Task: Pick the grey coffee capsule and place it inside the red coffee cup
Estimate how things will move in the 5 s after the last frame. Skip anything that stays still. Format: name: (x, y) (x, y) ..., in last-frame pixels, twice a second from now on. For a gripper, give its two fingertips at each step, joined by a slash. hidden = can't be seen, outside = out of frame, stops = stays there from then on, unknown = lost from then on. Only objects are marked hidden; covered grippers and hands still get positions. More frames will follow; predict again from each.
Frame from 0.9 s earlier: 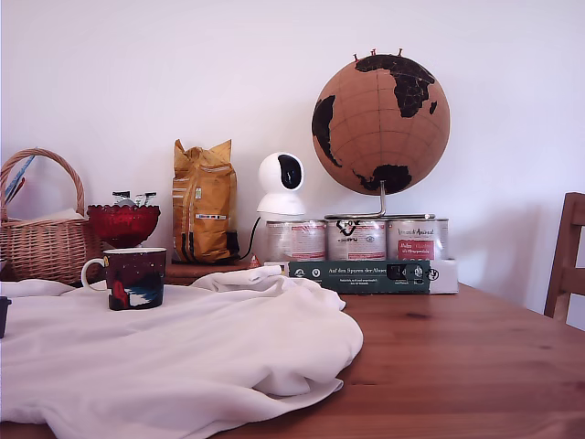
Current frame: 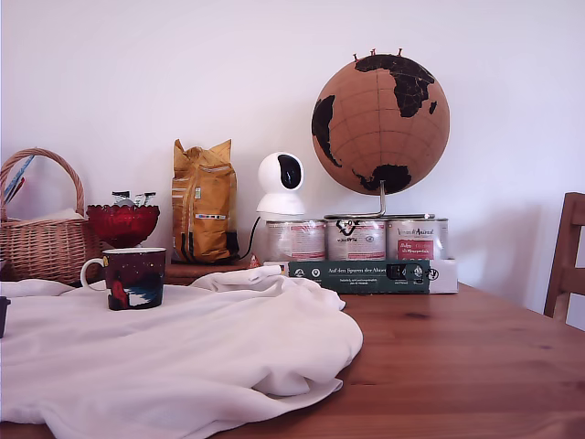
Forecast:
grey coffee capsule: (1, 316) (1, 316) (1, 316) (0, 316) (1, 316) (1, 316) (1, 316) (1, 316) (0, 314) (18, 273) (91, 165)
black robot gripper: outside outside (21, 262)/(16, 263) (12, 294)/(6, 296) (36, 267)/(24, 268) (45, 268)/(21, 273) (39, 301)/(0, 311) (25, 311)/(0, 315) (8, 310)/(0, 314) (36, 265)/(12, 273) (105, 158)/(78, 164)

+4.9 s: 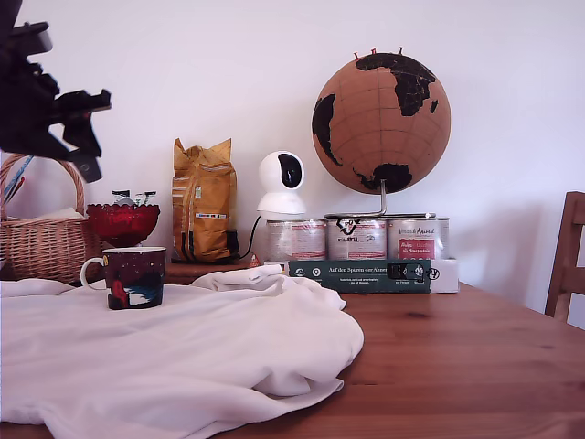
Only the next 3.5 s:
grey coffee capsule: (85, 164) (113, 172) (129, 192) (127, 221) hidden hidden hidden hidden
black robot gripper: (100, 156)/(72, 162) (126, 164)/(100, 171) (143, 184)/(116, 191) (141, 209)/(113, 214) (131, 180)/(103, 184) (122, 151)/(92, 155) (66, 69)/(56, 70) outside

